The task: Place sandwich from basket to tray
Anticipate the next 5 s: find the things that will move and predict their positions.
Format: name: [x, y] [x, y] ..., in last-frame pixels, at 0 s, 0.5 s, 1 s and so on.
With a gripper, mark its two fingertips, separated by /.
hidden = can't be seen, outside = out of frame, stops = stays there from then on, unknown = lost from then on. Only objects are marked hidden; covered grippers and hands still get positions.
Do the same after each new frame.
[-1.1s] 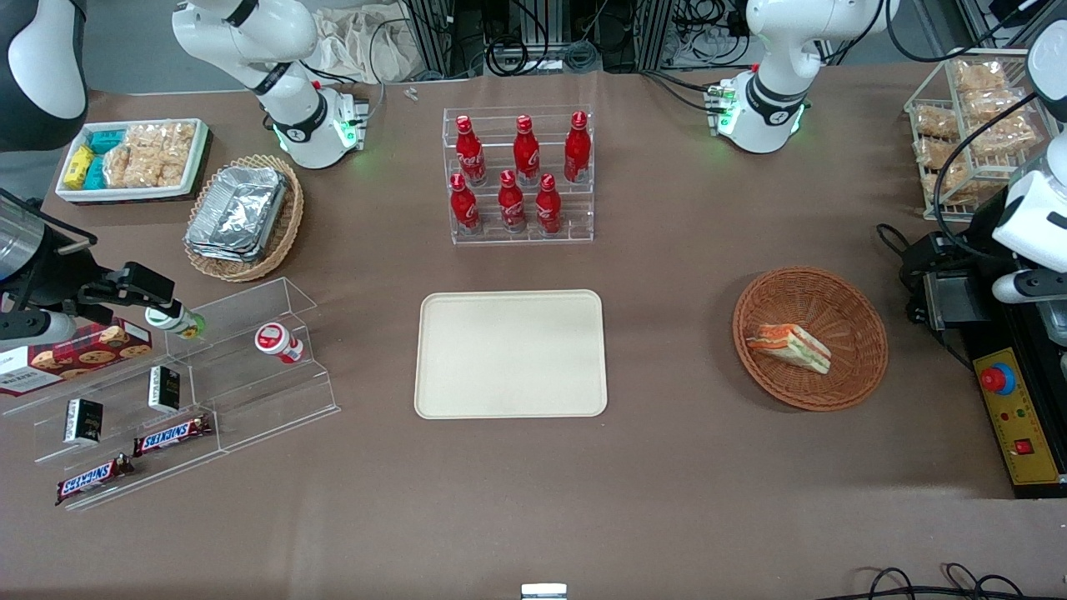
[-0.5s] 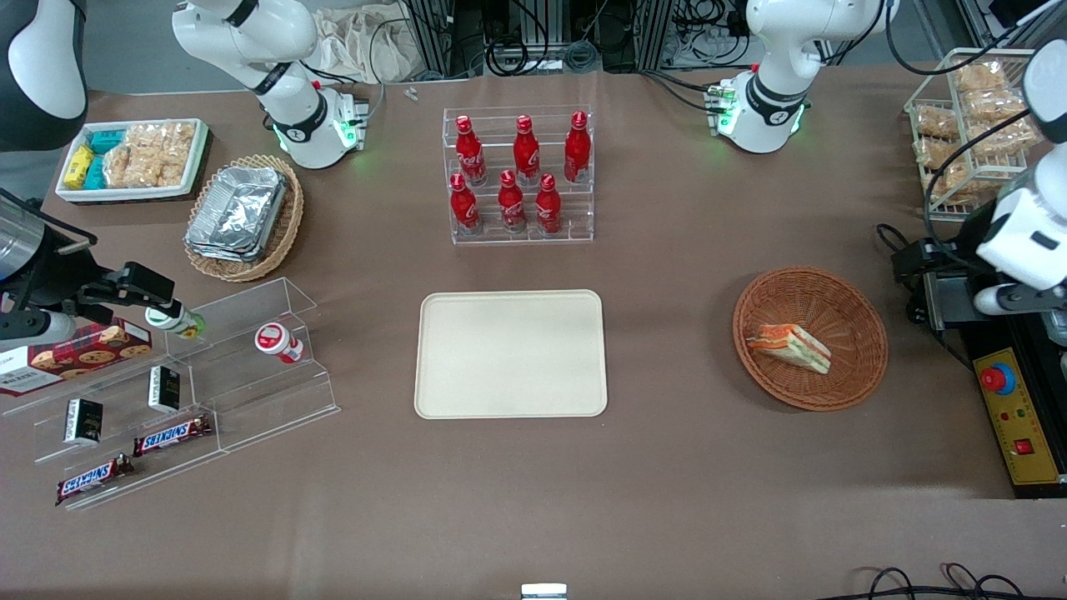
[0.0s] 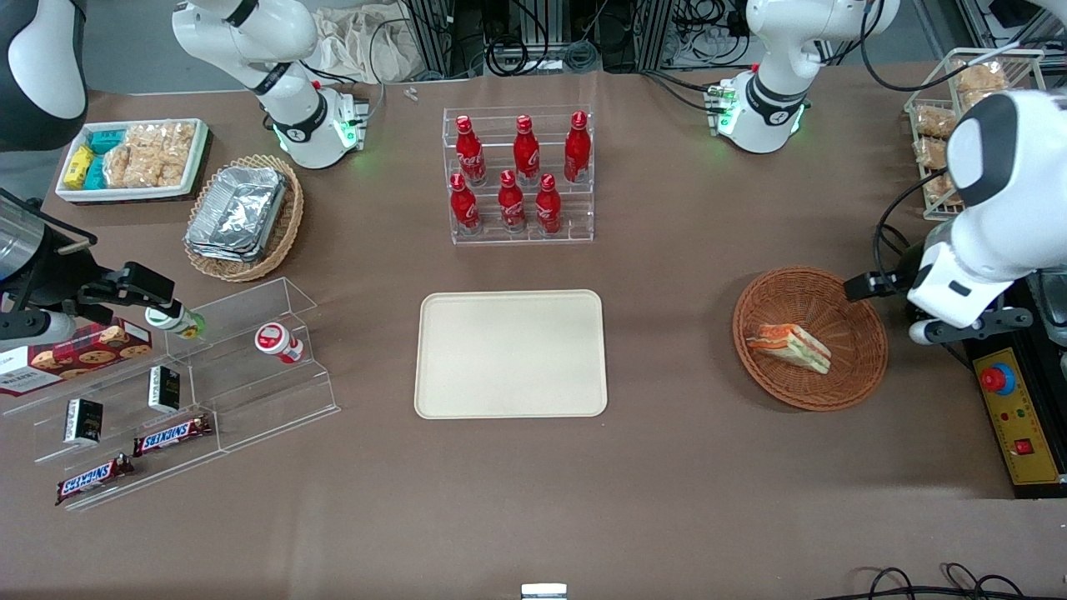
wrapped triangular sandwich: [792, 347] [792, 347] [792, 347] [792, 347] [796, 338] [806, 320] [816, 302] [756, 309] [674, 329] [636, 337] [609, 342]
gripper: [850, 298]/[907, 288] [816, 338]/[851, 303] [791, 360]/[810, 320] [786, 364]/[803, 326] [793, 359]/[801, 340] [833, 331]/[838, 319] [842, 300]/[848, 293] [761, 289]/[769, 286] [668, 298]/[676, 298] [575, 321]/[582, 321] [566, 332]/[572, 332]

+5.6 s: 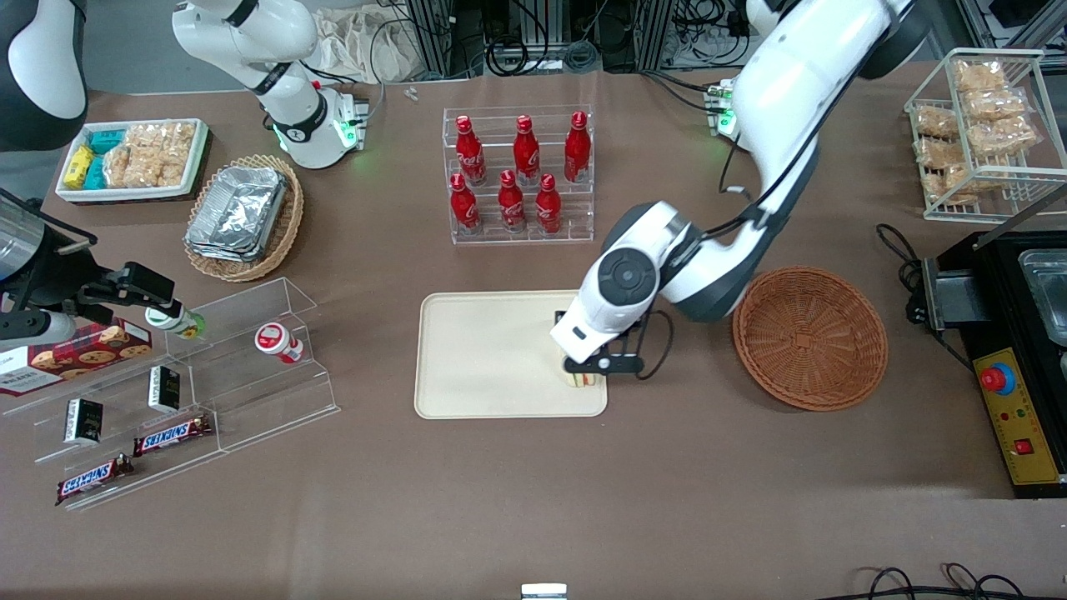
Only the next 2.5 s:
gripper: [570, 330]/[609, 330] [695, 307]/[756, 307] [837, 277]/[907, 280] [887, 272]/[959, 271] [889, 274]/[961, 269] [920, 279]/[990, 269]

